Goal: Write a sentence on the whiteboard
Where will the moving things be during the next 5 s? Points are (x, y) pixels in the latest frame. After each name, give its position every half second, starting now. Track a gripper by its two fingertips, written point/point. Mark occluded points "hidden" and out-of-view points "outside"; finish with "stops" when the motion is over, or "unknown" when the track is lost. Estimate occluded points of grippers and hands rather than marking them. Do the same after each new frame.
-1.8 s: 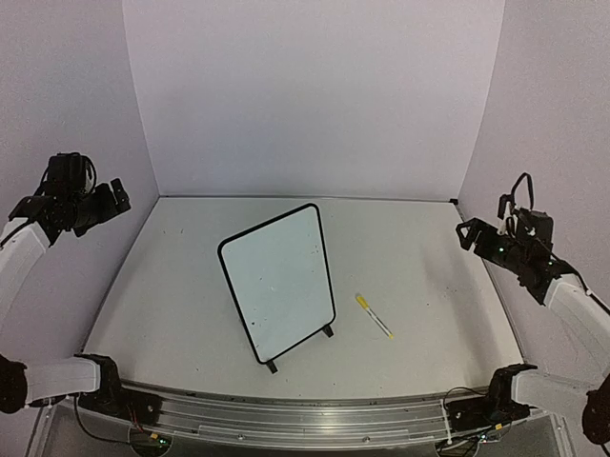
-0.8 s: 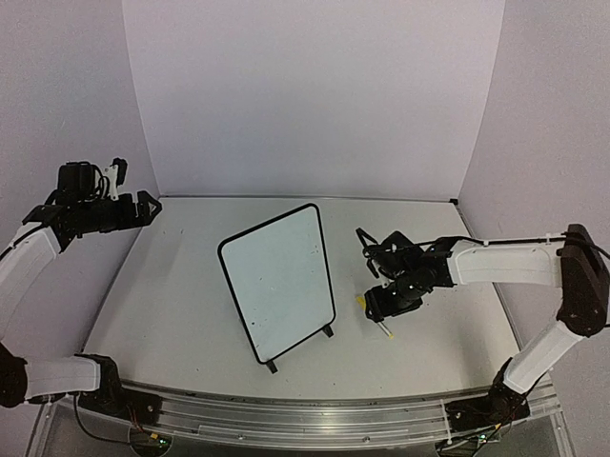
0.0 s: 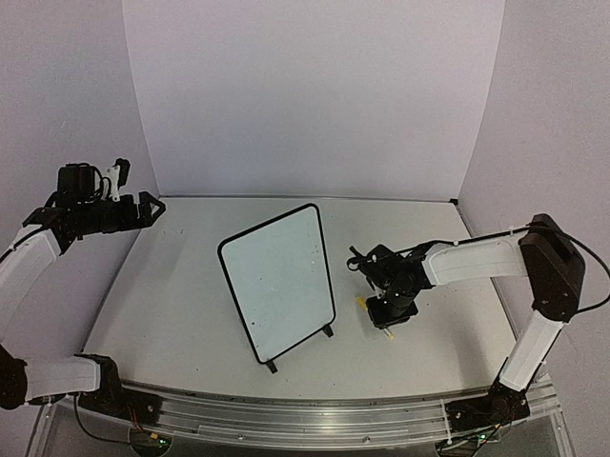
white marker: (377, 321) (379, 321) (383, 315) (381, 282) (346, 241) (299, 245) (295, 248) (296, 242) (296, 187) (298, 169) (301, 177)
yellow marker cap: (361, 301) (366, 300) (373, 292) (372, 253) (332, 203) (278, 206) (272, 211) (275, 206) (260, 158) (257, 143) (262, 152)
left gripper: (165, 208)/(161, 205) (167, 208)/(163, 205) (170, 208)/(166, 205) (176, 182)/(170, 186) (208, 148)/(196, 163) (273, 183)/(262, 193) (278, 200)/(270, 206) (277, 201)/(272, 204) (260, 155)/(256, 158) (256, 141)/(252, 144) (261, 149)/(258, 151)
right gripper: (372, 325)/(388, 315) (373, 325)/(384, 319) (378, 320)/(386, 317) (378, 290)/(384, 287) (344, 249)/(351, 245) (298, 252)/(305, 249) (294, 255)/(300, 252) (293, 249)/(300, 246) (287, 204)/(300, 201) (284, 181)/(297, 177) (284, 175)/(291, 170)

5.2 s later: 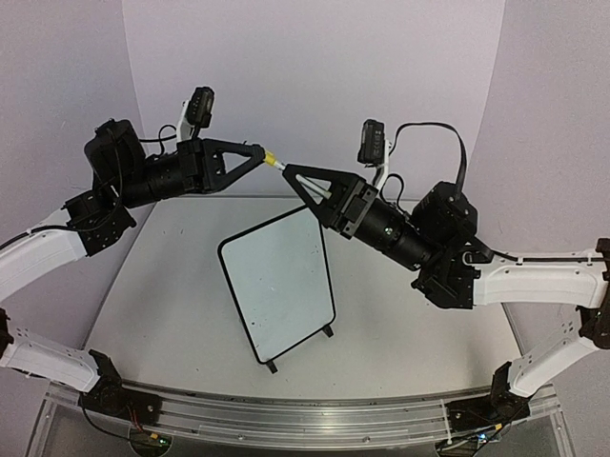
white marker: (303, 181) (303, 180) (304, 182) (308, 199) (350, 183) (386, 167) (407, 206) (411, 232) (414, 235) (414, 238) (403, 245)
yellow marker cap: (265, 156) (264, 155) (265, 156) (268, 173) (211, 118) (194, 199) (199, 269) (206, 289) (213, 292) (223, 298) (230, 298)
left gripper: (264, 153)/(260, 155) (264, 152)/(260, 154) (264, 153)/(260, 156) (268, 171)/(264, 173) (210, 116)/(207, 119) (196, 196)/(192, 199) (202, 266)/(197, 269) (209, 285)/(197, 289) (215, 287)/(191, 293) (213, 288)/(186, 295) (210, 272)/(191, 275)
right gripper: (283, 172)/(289, 168) (283, 173)/(288, 168) (285, 175)/(289, 169) (289, 191)/(293, 185) (336, 179)/(342, 173) (374, 163)/(379, 158) (396, 203)/(401, 199) (400, 231)/(405, 227) (403, 234)/(407, 230) (403, 237)/(407, 232) (393, 245)/(396, 240)

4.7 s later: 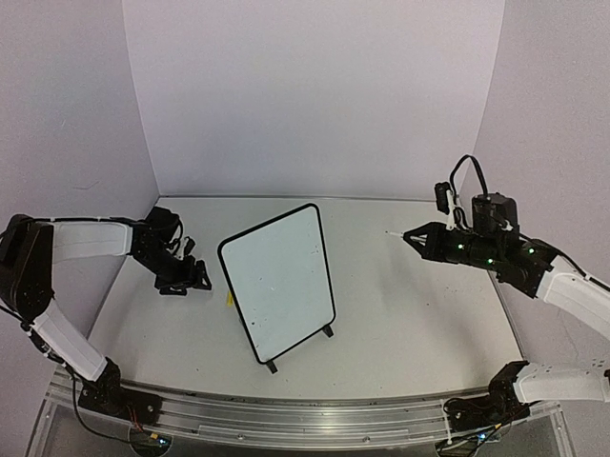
white marker: (414, 239) (394, 251) (374, 263) (316, 268) (297, 262) (279, 261) (275, 259) (272, 258) (268, 257) (268, 253) (272, 251)
left gripper: (211, 288)/(186, 293) (210, 258)/(195, 259) (209, 229)/(204, 224) (231, 243)/(228, 238) (229, 245)/(227, 239) stops
right gripper: (403, 238)/(407, 233) (384, 251)/(387, 246) (364, 264)/(367, 259) (308, 270)/(311, 265) (288, 264)/(291, 258) (271, 262)/(274, 257) (267, 261)/(270, 255) (264, 260)/(267, 255) (261, 258)/(264, 253) (261, 255)/(265, 249) (264, 253)/(268, 247)

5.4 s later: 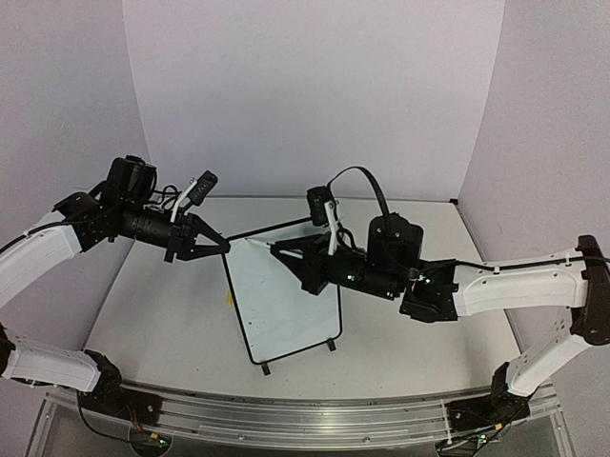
white marker: (276, 248) (274, 255) (273, 256) (273, 259) (274, 269) (273, 265) (285, 264) (281, 263) (278, 263) (279, 267) (284, 262)
right gripper: (270, 249)/(274, 245) (267, 256)/(271, 251) (266, 257)/(270, 252) (266, 260)/(270, 254) (267, 270)/(270, 264) (266, 266)/(270, 261) (279, 265)/(283, 260) (275, 265)/(279, 259) (272, 265)/(276, 259) (273, 269)/(277, 263) (278, 264)/(282, 258)

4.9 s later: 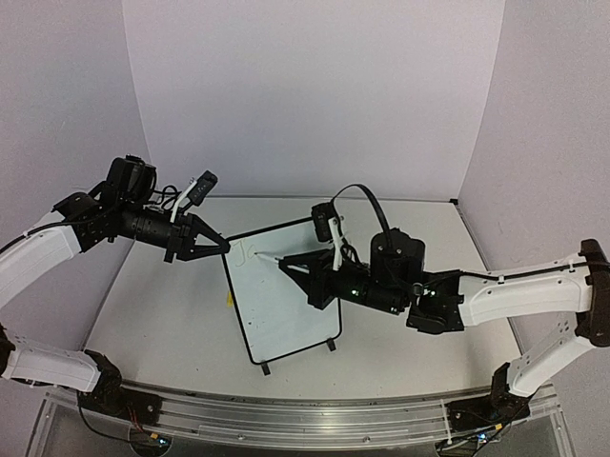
white marker: (284, 263) (285, 259) (287, 256) (287, 257) (290, 260) (293, 259) (295, 257) (293, 259) (296, 258) (302, 254) (308, 253)
right gripper: (278, 265)/(282, 259) (280, 260)/(284, 255) (282, 257)/(286, 252) (281, 258)/(285, 253) (284, 262)/(288, 256) (287, 261)/(291, 256) (289, 258)/(293, 253) (289, 260)/(292, 255) (290, 260)/(294, 254) (297, 254)/(301, 250) (302, 253)/(306, 248)

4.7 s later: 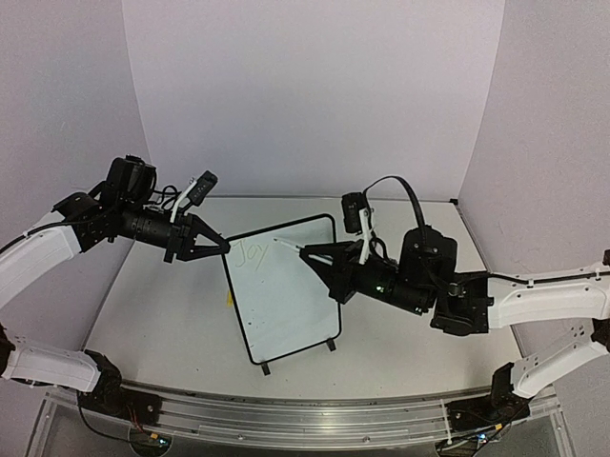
white marker: (305, 252) (309, 254) (312, 252) (314, 250) (315, 252) (315, 262) (320, 259) (319, 249) (314, 247) (313, 246) (327, 242)
right gripper: (299, 252)/(303, 248) (304, 254)/(308, 249) (307, 252)/(312, 248) (309, 250)/(314, 246) (311, 253)/(314, 248) (310, 263)/(314, 258) (315, 260)/(319, 255) (314, 249)/(319, 244) (309, 247)/(313, 243) (308, 246)/(312, 241) (323, 242)/(327, 237)

